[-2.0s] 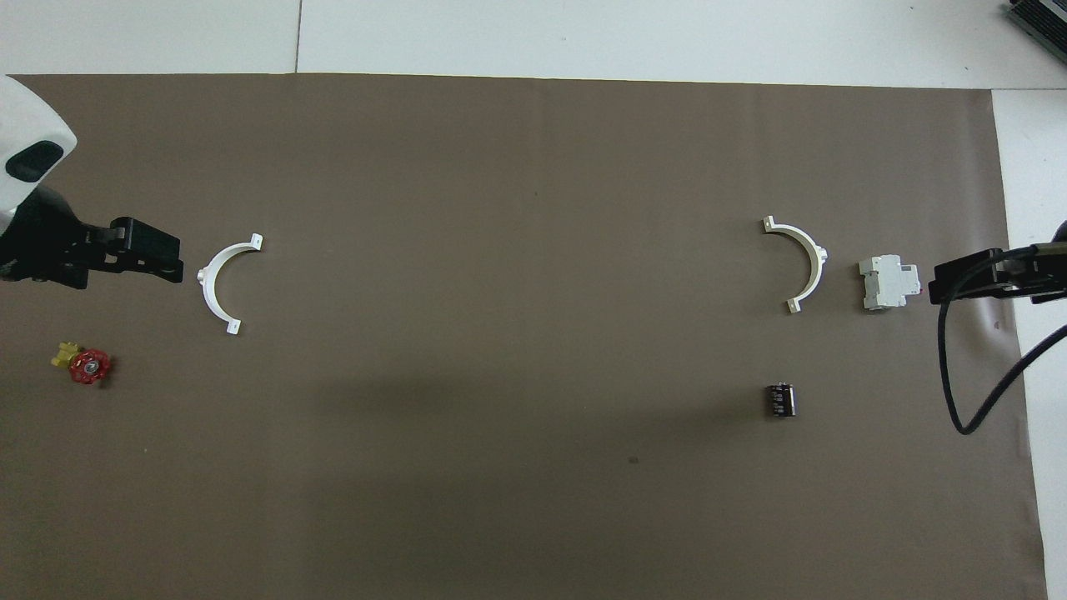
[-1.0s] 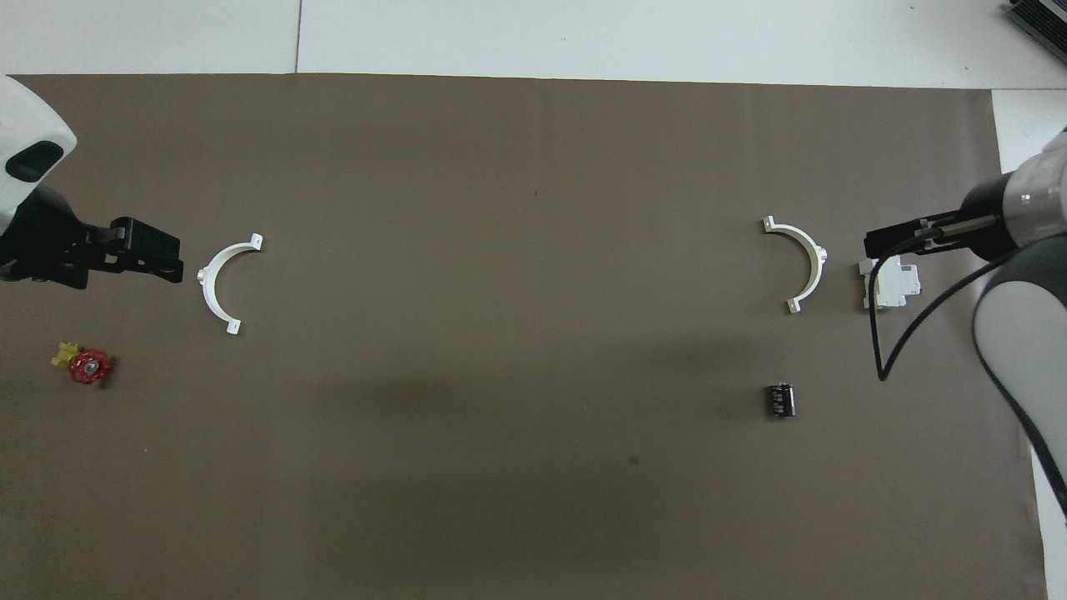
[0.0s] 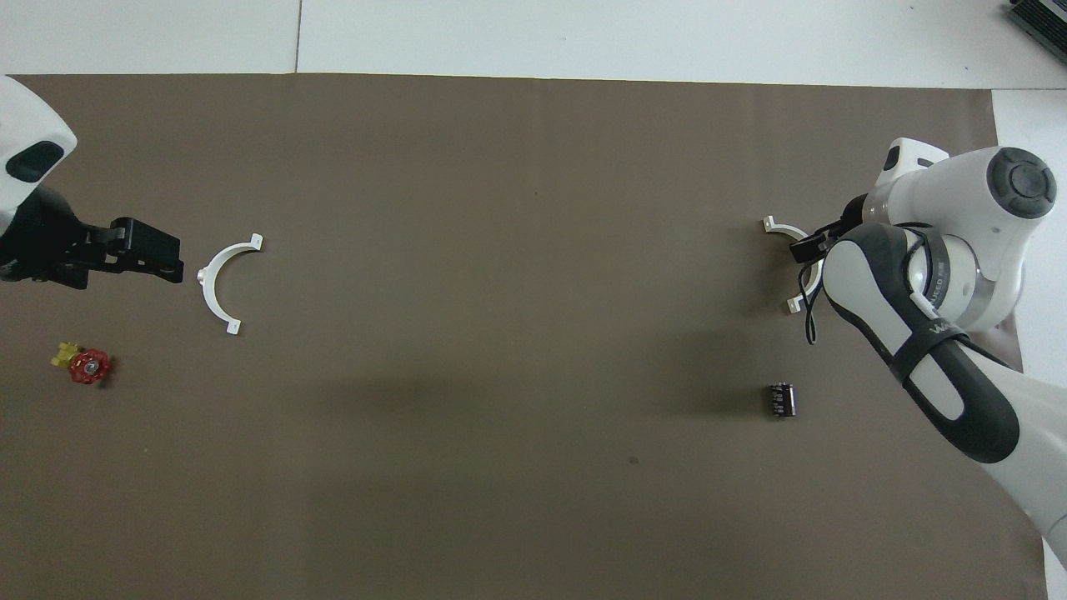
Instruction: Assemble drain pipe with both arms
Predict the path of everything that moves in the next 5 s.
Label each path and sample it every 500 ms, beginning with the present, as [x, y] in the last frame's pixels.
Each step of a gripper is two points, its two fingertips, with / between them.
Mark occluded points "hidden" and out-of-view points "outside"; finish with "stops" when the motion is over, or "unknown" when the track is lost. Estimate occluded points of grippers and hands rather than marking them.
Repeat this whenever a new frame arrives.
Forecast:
white half-ring pipe clamp: [797, 263] [794, 265] [758, 256] [635, 282] [559, 306] [541, 317] stops
robot's left gripper: [168, 269]/[77, 275] [166, 268]/[75, 276] [165, 269]/[74, 276] [164, 269]/[73, 276] [164, 270]/[73, 277] [164, 270]/[73, 277] [165, 270]/[74, 277] [165, 269]/[75, 277] [170, 267]/[81, 274] [183, 266]/[102, 276] [182, 254]/[110, 268]
robot's right gripper: [842, 221]/[795, 247] [821, 243]/[800, 254] [785, 242]/[774, 246] [647, 266]/[634, 269] [570, 301]/[557, 303] [562, 306]/[549, 309] [562, 307]/[549, 310] [564, 307]/[548, 310] [619, 267]/[557, 276] [831, 233]/[750, 227] [1055, 287]/[959, 277]

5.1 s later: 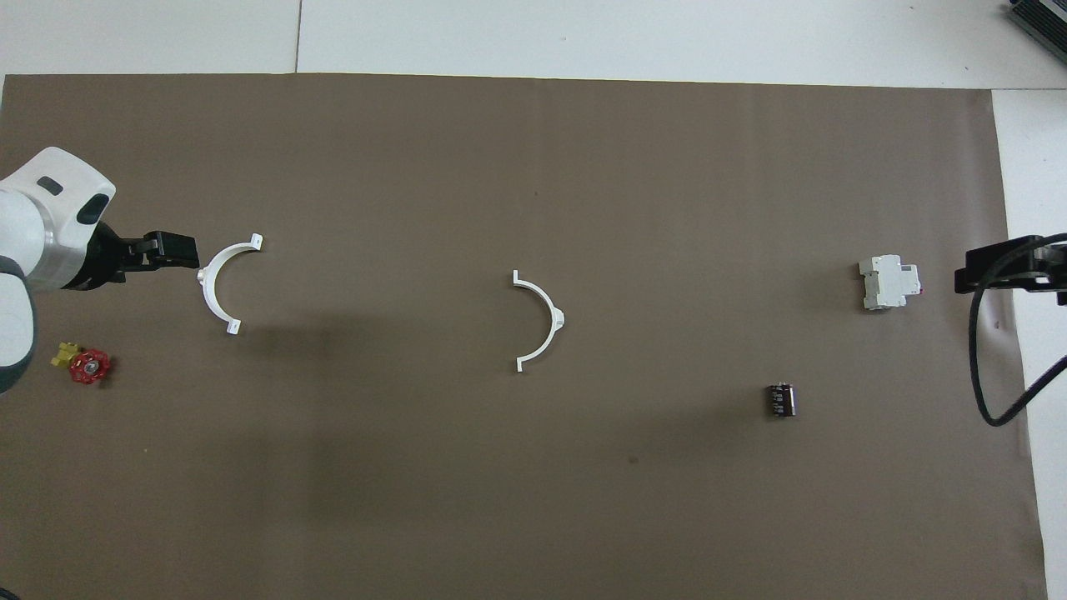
white half-ring pipe clamp: [228, 283] [228, 283] [228, 283] [228, 283] [228, 283] [228, 283] [232, 283] [266, 280] [337, 271] [412, 286] [455, 305]
robot's left gripper: [186, 255]/[117, 269] [194, 271]/[134, 290] [217, 267]/[164, 298] [226, 281]/[172, 308] [228, 282]/[175, 308] [232, 282]/[182, 307] [214, 293]/[206, 296] [249, 290]/[245, 292] [320, 282]/[316, 284] [401, 302]/[397, 304] [444, 319]/[440, 322]
robot's right gripper: [1062, 292]/[965, 281] [1027, 294]/[934, 286] [994, 293]/[900, 289] [1003, 291]/[909, 289] stops

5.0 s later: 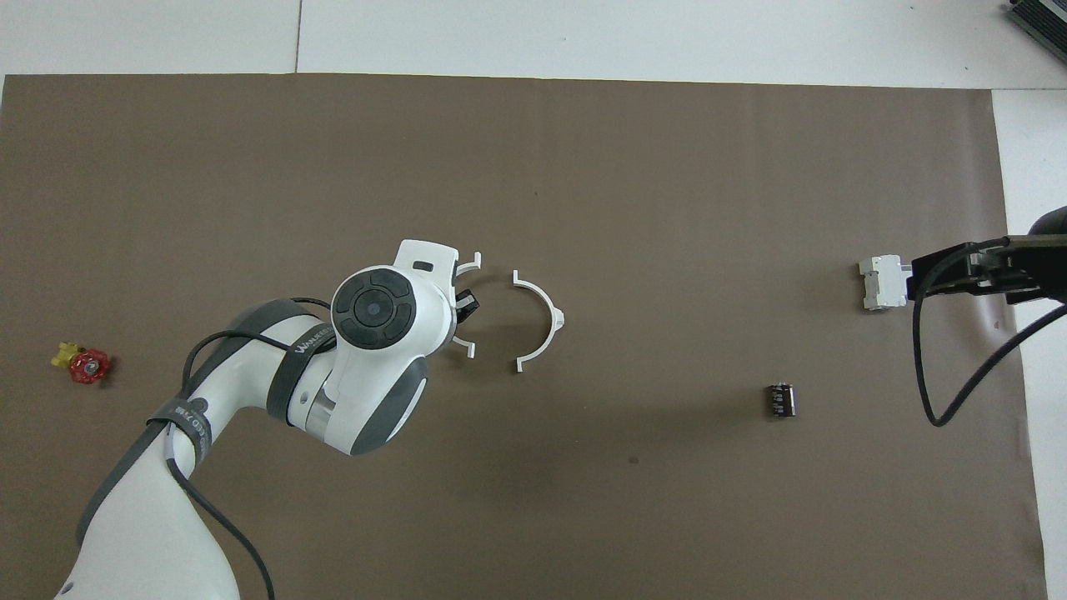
white half-ring pipe clamp: [455, 305] [469, 313] [482, 319] [480, 313] [487, 318] [484, 320] [481, 319] [483, 316] [485, 318] stops
robot's left gripper: [444, 319]/[441, 322] [453, 322]/[450, 324] [473, 334]/[469, 337] [472, 328]/[469, 331] [482, 335]/[479, 338] [479, 338]/[476, 340] [474, 336]/[471, 339] [478, 333]/[475, 336] stops

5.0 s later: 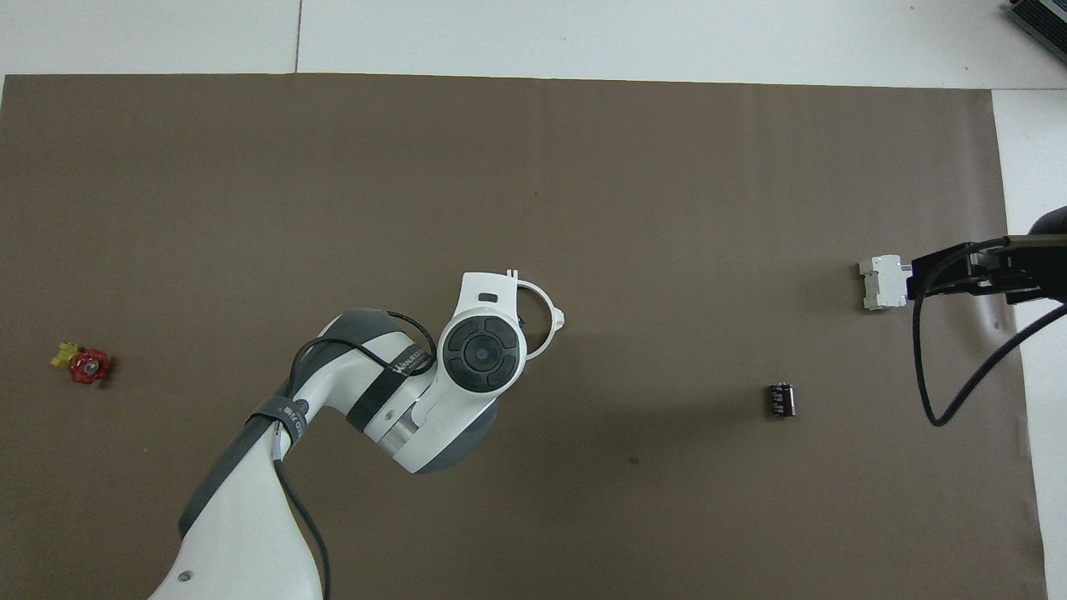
robot's left gripper: [483, 337]/[480, 340] [485, 336]/[481, 339] [485, 336]/[482, 339] [494, 329]/[472, 347] [505, 319]/[460, 356] [503, 319]/[458, 355] [489, 306]/[442, 343] [404, 300]/[340, 334] [288, 279]/[206, 305] [133, 297]/[40, 312] [82, 309]/outside

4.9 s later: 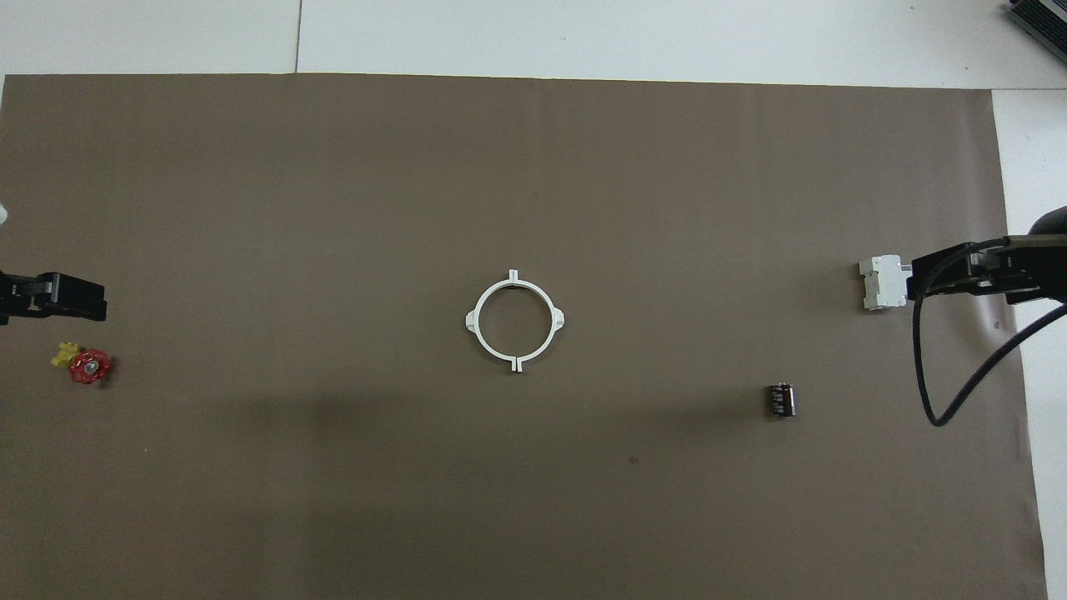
robot's left gripper: [88, 307]/outside [94, 308]/[1, 309] [118, 305]/[27, 304] [146, 280]/[48, 281] [166, 286]/[75, 290] [163, 278]/[71, 282] [163, 278]/[70, 281] [160, 274]/[67, 278] [159, 265]/[66, 269] [159, 264]/[66, 268] [163, 243]/[71, 247]

